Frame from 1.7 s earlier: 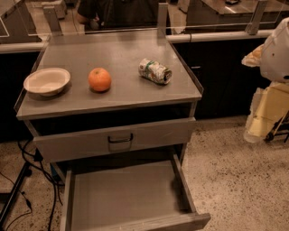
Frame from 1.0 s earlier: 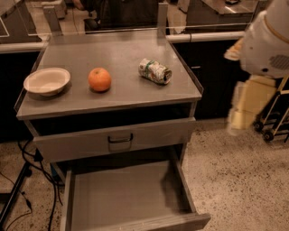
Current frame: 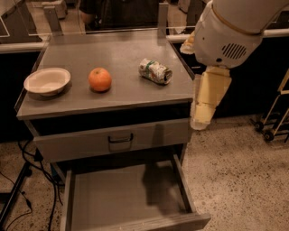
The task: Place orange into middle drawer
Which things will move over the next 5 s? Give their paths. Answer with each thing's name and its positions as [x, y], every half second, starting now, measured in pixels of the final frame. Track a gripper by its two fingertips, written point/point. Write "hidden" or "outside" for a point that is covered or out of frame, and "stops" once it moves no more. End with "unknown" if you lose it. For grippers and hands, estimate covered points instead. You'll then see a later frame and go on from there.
robot gripper with yellow fingers: [199, 127]/[182, 50] [175, 116]/[161, 53] [166, 111]/[154, 54] [154, 108]/[147, 53] [144, 102]/[141, 50] [136, 95]/[136, 47] [124, 88]/[126, 43] [111, 83]/[114, 39] [104, 82]/[107, 41] [100, 84]/[102, 44] [101, 84]/[102, 48]

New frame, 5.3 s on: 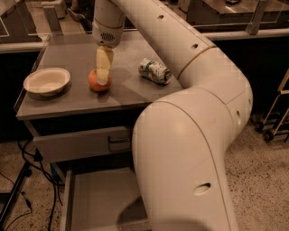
orange: [100, 80] [100, 80] [100, 80] [100, 80] [100, 80] [100, 79] [101, 78] [101, 78] [102, 74] [105, 71] [108, 74]
robot gripper with yellow fingers: [103, 83]/[103, 49] [99, 86]/[101, 52] [96, 88]/[99, 55] [94, 91]/[98, 59] [94, 92]/[98, 62] [93, 90]/[99, 66] [93, 85]/[99, 72] [93, 85]/[99, 72] [95, 81]/[100, 68] [96, 78]/[102, 65] [98, 81]/[105, 68]

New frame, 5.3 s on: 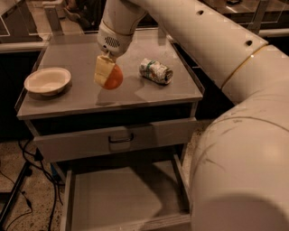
orange: [110, 77] [112, 81] [118, 93] [123, 109] [124, 121] [122, 134] [120, 153] [119, 160] [119, 172] [119, 185] [121, 190]
robot gripper with yellow fingers: [100, 84]/[106, 70] [101, 88]/[108, 74] [107, 101]/[113, 85] [110, 117]/[117, 101] [111, 130]/[118, 113] [108, 142]/[116, 126] [107, 161]/[114, 145] [106, 168]/[114, 152] [106, 178]/[113, 164] [107, 190]/[114, 178] [109, 194]/[116, 182]

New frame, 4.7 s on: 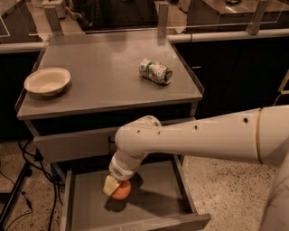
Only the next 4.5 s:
orange: [120, 189] [121, 191] [123, 194] [127, 199] [131, 203] [129, 206] [128, 208] stops
robot gripper with yellow fingers: [108, 194]/[115, 181] [109, 195]/[116, 183] [112, 198]/[118, 187] [116, 202]/[122, 191] [120, 206]/[126, 196] [119, 209]/[125, 195] [117, 212]/[124, 194] stops

